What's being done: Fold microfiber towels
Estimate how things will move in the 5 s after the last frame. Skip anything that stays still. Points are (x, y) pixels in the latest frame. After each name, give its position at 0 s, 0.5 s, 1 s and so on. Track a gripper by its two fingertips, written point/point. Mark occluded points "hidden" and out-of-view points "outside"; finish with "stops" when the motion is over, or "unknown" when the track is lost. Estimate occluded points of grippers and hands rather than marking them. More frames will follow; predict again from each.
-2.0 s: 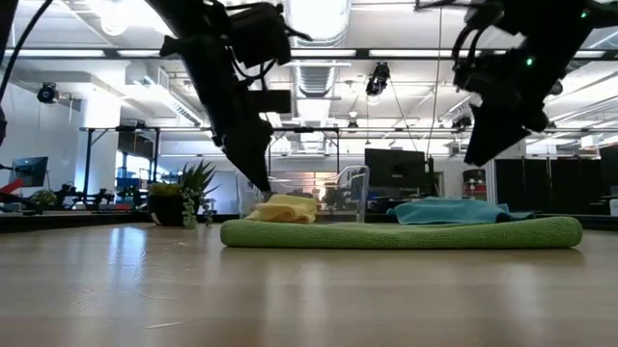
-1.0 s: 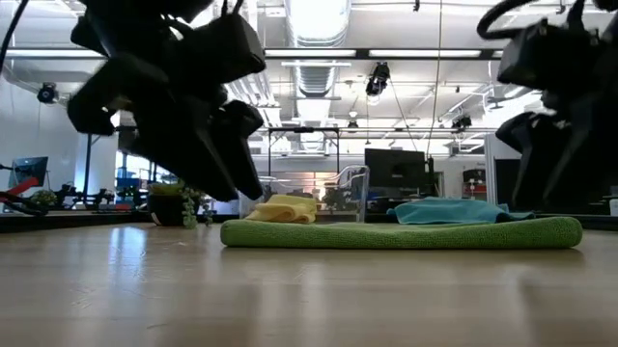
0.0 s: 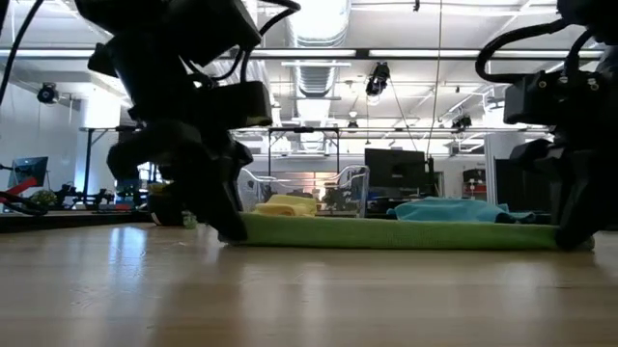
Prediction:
green microfiber towel: (403, 232) (406, 206) (402, 209) (398, 212) (398, 219) (401, 227) (401, 229) stops
robot's left gripper: (237, 240)/(236, 241) (208, 213)/(207, 212) (252, 169)/(252, 169) (259, 193)/(259, 193) (254, 203)/(256, 201) (244, 200)/(251, 196) (273, 177)/(285, 153) (237, 206)/(246, 197) (217, 223)/(240, 200) (286, 129)/(300, 93) (251, 143)/(267, 111)
robot's right gripper: (571, 252)/(569, 251) outside (603, 189)/(602, 189) (525, 190)/(525, 190) (521, 205)/(519, 205) (505, 154)/(501, 165) (450, 94)/(448, 117) (412, 144)/(414, 161) (395, 171)/(397, 181) (380, 197)/(380, 198) (497, 240)/(497, 240)

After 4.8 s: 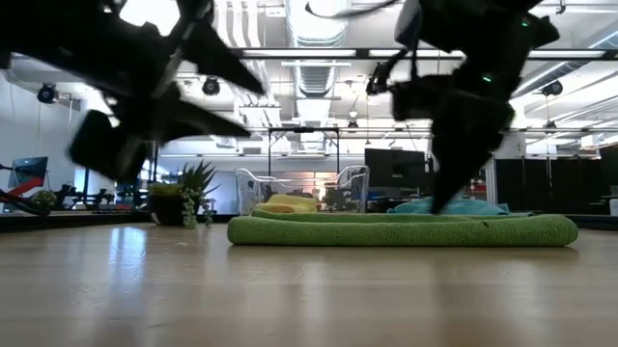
green microfiber towel: (401, 229) (410, 234) (415, 236) (420, 237) (423, 237) (423, 237) (425, 238) (427, 238) (424, 239) (429, 240) (444, 238)
robot's left gripper: (252, 132)/(266, 97) (260, 162)/(273, 140) (241, 194)/(251, 183) (224, 239)/(234, 231) (240, 237)/(249, 230) (236, 242)/(263, 219) (257, 268)/(293, 230) (251, 277)/(288, 239) (258, 269)/(267, 260) (271, 256)/(271, 256) (314, 188)/(314, 188)
robot's right gripper: (434, 216)/(434, 216) (503, 245)/(503, 245) (478, 227)/(478, 227) (467, 222)/(467, 222) (455, 216)/(455, 216) (451, 213)/(451, 213) (436, 197)/(436, 197) (394, 236)/(395, 236) (389, 249)/(389, 250) stops

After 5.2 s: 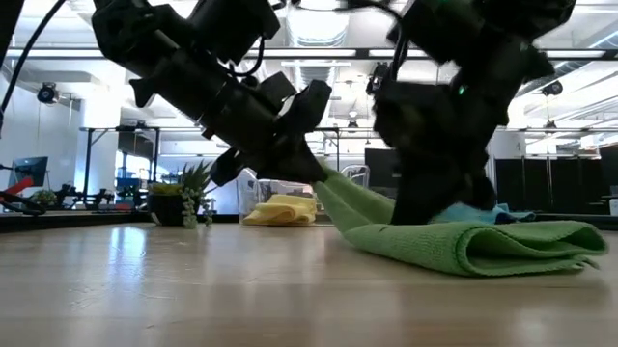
green microfiber towel: (451, 236) (446, 232) (445, 230) (443, 223) (439, 211) (441, 191) (439, 194) stops
robot's left gripper: (323, 179)/(323, 179) (329, 172)/(329, 172) (332, 173)/(332, 173) (352, 153)/(352, 153) (364, 140)/(364, 140) (384, 107)/(384, 107) (382, 114)/(382, 114) (381, 118)/(381, 118) (383, 115)/(383, 115) (381, 117)/(381, 117) (379, 121)/(379, 121)
robot's right gripper: (395, 233)/(395, 233) (410, 166)/(411, 166) (390, 231)/(391, 231) (462, 150)/(462, 150) (549, 148)/(549, 148) (522, 117)/(522, 117) outside/(450, 12) (466, 111)/(462, 119) (415, 168)/(432, 151) (408, 156)/(424, 140) (422, 141)/(429, 134)

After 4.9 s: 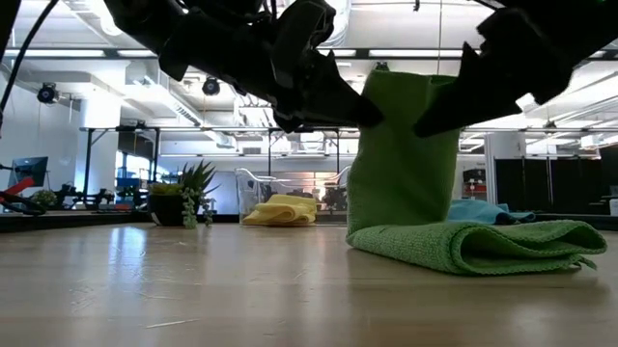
green microfiber towel: (438, 196) (434, 195) (430, 194) (420, 191) (426, 187) (441, 192) (440, 200) (430, 211) (427, 222) (425, 233) (437, 233)
robot's left gripper: (379, 121)/(379, 121) (375, 127)/(375, 127) (375, 128)/(375, 128) (367, 139)/(367, 139) (375, 138)/(375, 138) (386, 187)/(386, 187) (383, 197)/(383, 197) (372, 204)/(373, 206) (371, 133)/(373, 126) (350, 239)/(354, 234) (369, 192)/(376, 178)
robot's right gripper: (416, 135)/(425, 127) (437, 140)/(439, 136) (437, 127)/(437, 127) (426, 135)/(427, 135) (453, 133)/(453, 133) (485, 159)/(485, 159) (495, 186)/(495, 186) (529, 198)/(521, 200) (467, 154)/(469, 163) (447, 201)/(453, 208) (482, 129)/(500, 153)

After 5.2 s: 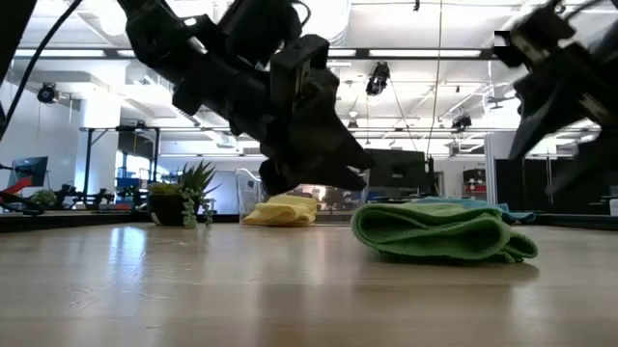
green microfiber towel: (441, 232) (441, 232) (443, 232) (446, 231) (449, 231) (446, 223) (423, 183) (334, 134) (300, 140) (278, 167) (274, 188)
robot's left gripper: (363, 183)/(370, 166) (332, 234)/(341, 217) (343, 246)/(354, 229) (368, 249)/(379, 231) (367, 251)/(379, 234) (349, 254)/(360, 240) (281, 208)/(281, 207) (228, 162)/(228, 161) (197, 164)/(197, 164) (204, 160)/(204, 159) (210, 155)/(211, 154)
robot's right gripper: (514, 166)/(548, 195) (463, 204)/(533, 258) (441, 215)/(510, 269) (429, 210)/(490, 264) (433, 222)/(474, 262) (463, 239)/(465, 241) (430, 165)/(430, 165) (349, 119)/(349, 119) (307, 125)/(307, 125) (281, 156)/(281, 156) (284, 178)/(284, 178)

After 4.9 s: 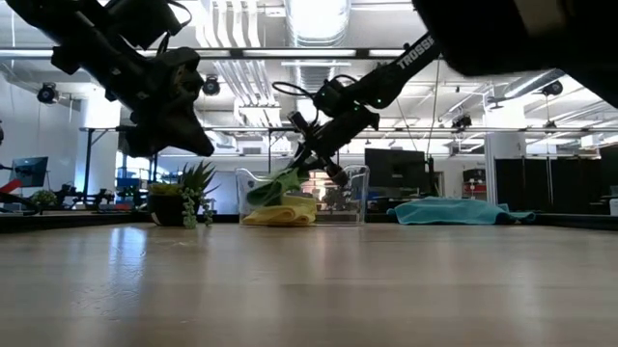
green microfiber towel: (274, 188) (271, 189) (273, 197) (276, 197) (279, 197) stops
robot's left gripper: (210, 155)/(211, 154) (210, 155)/(211, 154) (210, 155)/(211, 154) (215, 150)/(215, 149) (218, 148)/(218, 147) (231, 155)/(232, 154) (232, 131)/(233, 130) (48, 22)/(48, 21) outside outside outside
robot's right gripper: (285, 174)/(285, 174) (281, 177)/(281, 177) (278, 175)/(288, 187) (286, 178)/(302, 193) (289, 153)/(305, 164) (286, 183)/(290, 185) (301, 150)/(301, 151) (325, 62)/(325, 63) (378, 22)/(379, 22) (472, 23)/(473, 24) (501, 11)/(501, 12)

